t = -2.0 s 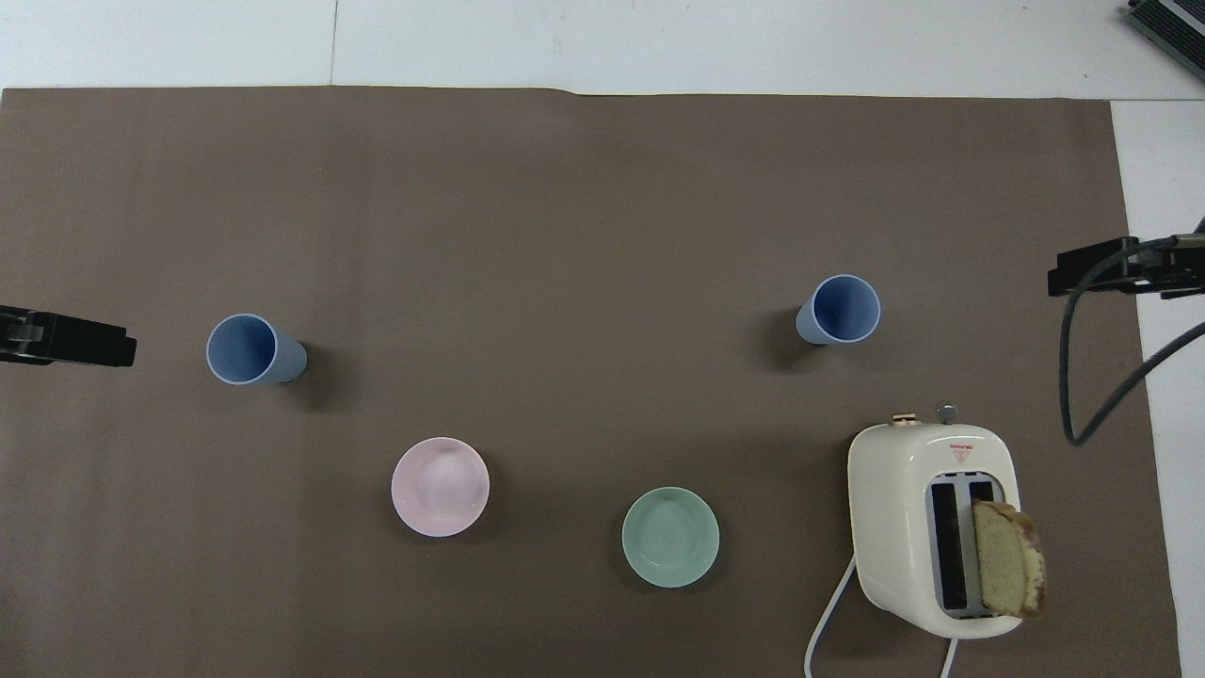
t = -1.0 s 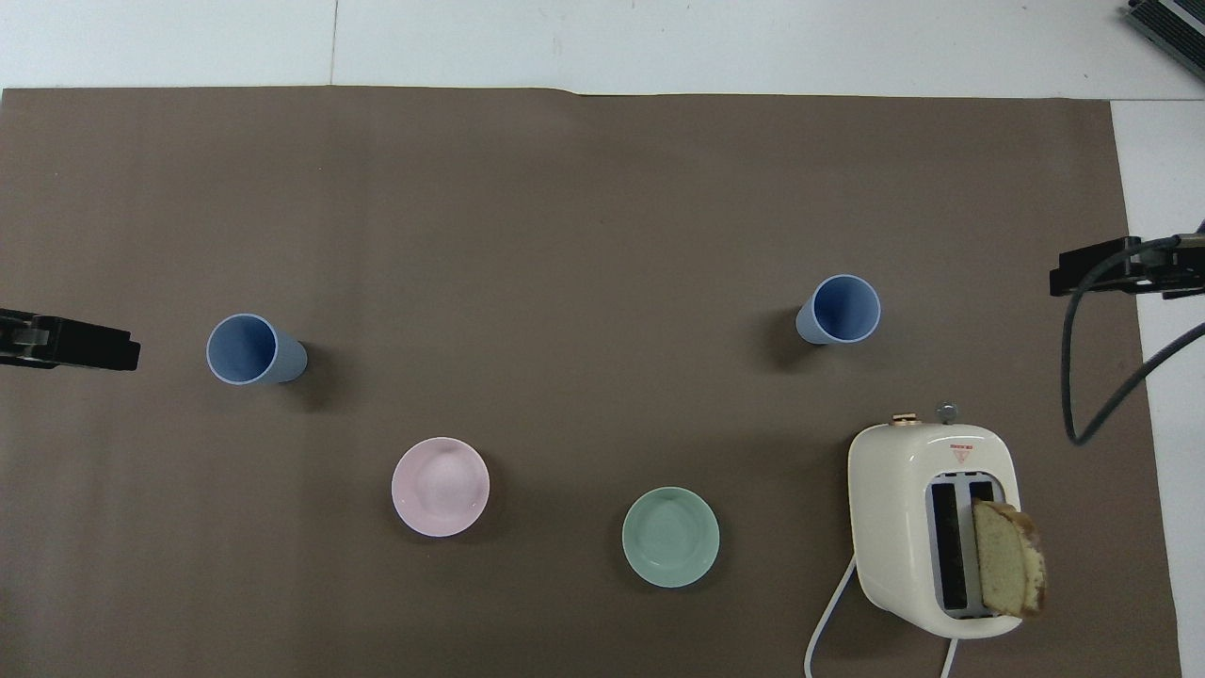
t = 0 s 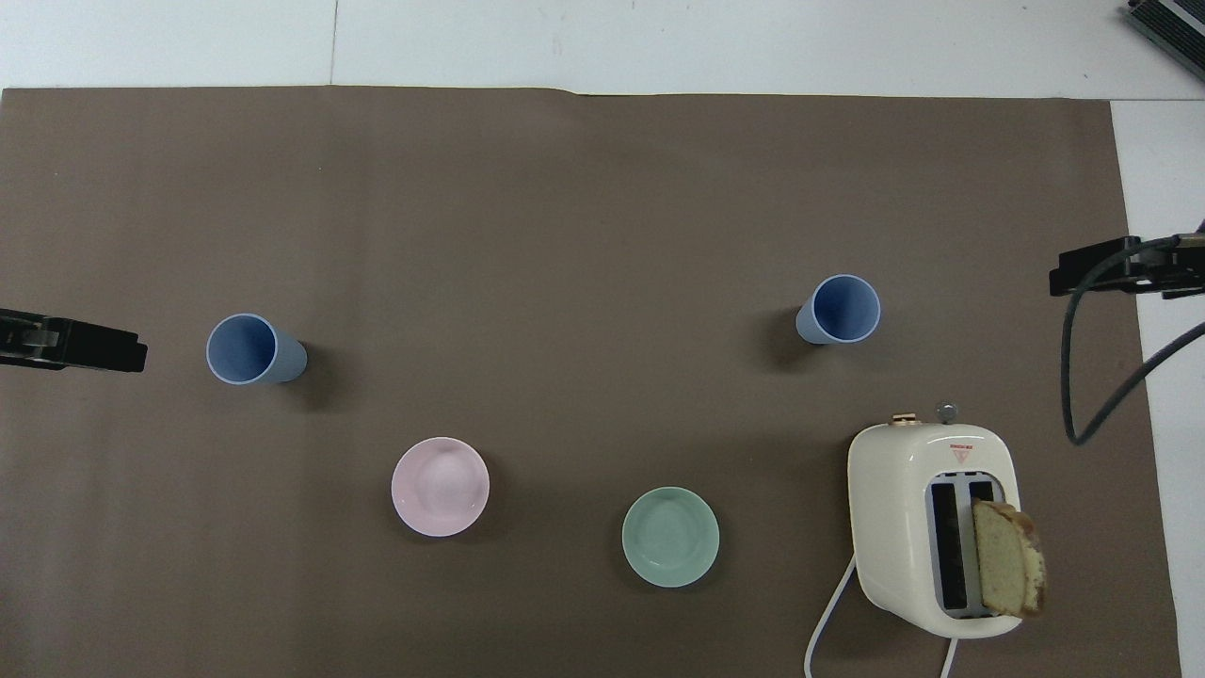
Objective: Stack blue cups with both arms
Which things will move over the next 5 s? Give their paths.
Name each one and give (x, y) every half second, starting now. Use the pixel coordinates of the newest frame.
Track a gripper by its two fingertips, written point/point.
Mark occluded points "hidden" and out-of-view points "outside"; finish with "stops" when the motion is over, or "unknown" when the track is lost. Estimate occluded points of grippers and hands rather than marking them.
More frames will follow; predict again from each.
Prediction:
blue cup: (256, 350) (256, 350) (256, 350) (256, 350) (256, 350) (254, 342) (259, 315) (406, 316) (505, 323) (547, 337) (563, 342)
robot's left gripper: (132, 356)/(20, 347) (116, 346)/(4, 342) (166, 326)/(76, 330) (203, 335)/(124, 343) (235, 351)/(164, 358) (222, 355)/(214, 356) (217, 321)/(213, 321) (381, 323)/(378, 324) (479, 334)/(476, 335) (525, 343)/(522, 344) (534, 349)/(530, 350)

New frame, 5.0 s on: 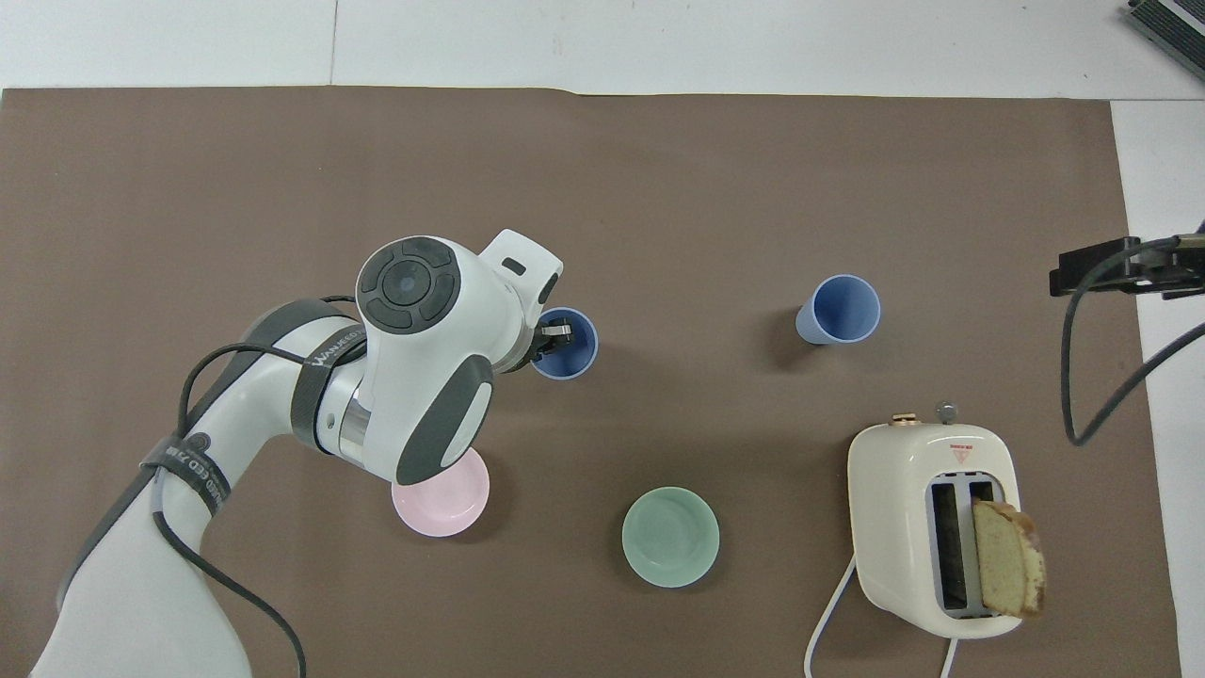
blue cup: (838, 311) (838, 311) (838, 311) (838, 311) (838, 311) (838, 311) (838, 311) (836, 306) (830, 292) (786, 279) (692, 286)
robot's left gripper: (534, 350)/(531, 351) (533, 346)/(530, 347) (540, 336)/(510, 344) (466, 302)/(389, 317) (333, 322)/(246, 323) (237, 340)/(145, 332) (175, 369)/(65, 357) (161, 368)/(49, 356) (116, 359)/(1, 350) stops
robot's right gripper: (1164, 286)/(1058, 283) (1164, 286)/(1058, 284) (1155, 286)/(1051, 284) (1108, 288)/(1011, 287) (976, 278)/(897, 282) (931, 287)/(860, 290) (908, 292)/(843, 295) (878, 302)/(853, 303) (848, 296)/(844, 296) (837, 275)/(833, 275) (724, 296)/(720, 296)

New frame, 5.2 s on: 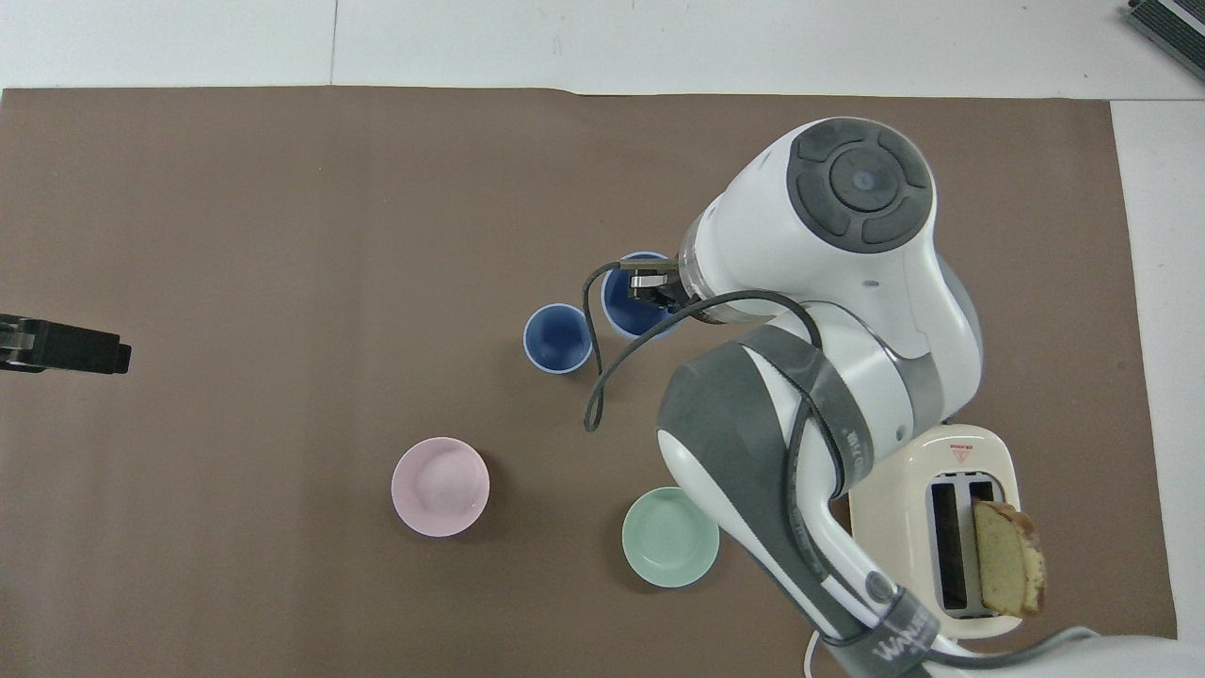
blue cup: (642, 296) (591, 311) (559, 315) (556, 316) (557, 318) (557, 324) (557, 335) stops
robot's right gripper: (681, 304)/(677, 304) (633, 319)/(629, 319) (599, 322)/(595, 321) (595, 323)/(592, 323) (598, 325)/(595, 325) (593, 326)/(590, 326) (607, 322)/(569, 320) (655, 311)/(580, 306) (821, 257)/(736, 253) (1007, 239)/(909, 236) (1095, 246)/(988, 241)

